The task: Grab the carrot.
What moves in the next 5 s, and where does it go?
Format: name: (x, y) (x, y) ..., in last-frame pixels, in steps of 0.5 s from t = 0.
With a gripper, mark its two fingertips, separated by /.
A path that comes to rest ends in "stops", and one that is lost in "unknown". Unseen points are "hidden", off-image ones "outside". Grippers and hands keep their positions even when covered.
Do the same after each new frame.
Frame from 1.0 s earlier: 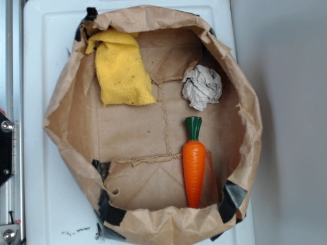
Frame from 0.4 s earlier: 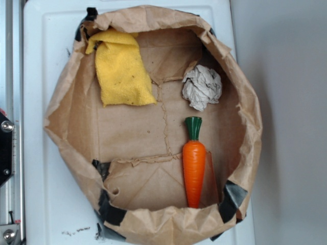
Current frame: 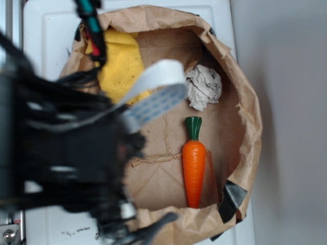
orange toy carrot: (194, 163) (194, 163) (194, 163) (194, 163) (194, 163) (194, 163) (194, 163) (194, 163) (194, 163) (186, 169) (162, 177)
black robot gripper: (77, 145)/(120, 191) (55, 120)/(100, 163) (51, 115)/(96, 157) (69, 122)/(117, 166) (95, 125)/(143, 166) (115, 129)/(161, 168) (137, 129)/(182, 166) (170, 138)/(212, 173) (175, 141)/(213, 174) (178, 153)/(197, 169) (155, 159)/(175, 175)

